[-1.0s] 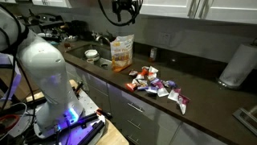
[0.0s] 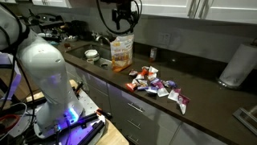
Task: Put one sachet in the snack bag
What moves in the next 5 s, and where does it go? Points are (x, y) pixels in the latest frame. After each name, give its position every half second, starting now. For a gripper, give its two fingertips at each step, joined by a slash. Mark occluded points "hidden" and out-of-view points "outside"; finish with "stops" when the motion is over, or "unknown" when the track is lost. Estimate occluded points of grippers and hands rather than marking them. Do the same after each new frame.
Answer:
orange and white sachet: (132, 86) (132, 86) (132, 86) (132, 86) (131, 86) (131, 81) (130, 76) (124, 58) (118, 41) (112, 33) (110, 32)
black robot gripper: (118, 29)/(132, 32) (121, 46)/(134, 48) (123, 62)/(135, 65) (126, 77)/(137, 79) (127, 82)/(136, 85) (128, 78)/(135, 80) (130, 73)/(133, 74) (124, 55)/(127, 55) (119, 38)/(122, 39) (112, 30)/(115, 31) (111, 29)/(114, 29)

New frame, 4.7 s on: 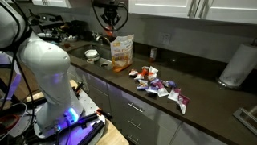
orange and white sachet: (109, 30) (111, 33) (116, 37) (119, 38) (118, 37) (115, 34) (113, 31) (114, 34) (115, 37) (115, 39) hidden
black robot gripper: (109, 27)/(112, 28) (112, 30)/(115, 31) (118, 34)/(120, 35) (120, 36)/(123, 36) (118, 34)/(121, 35) (115, 31)/(118, 32) (113, 29)/(116, 29) (115, 31)/(118, 32) (116, 35)/(118, 35) (116, 38)/(121, 39) (115, 39)/(127, 42)

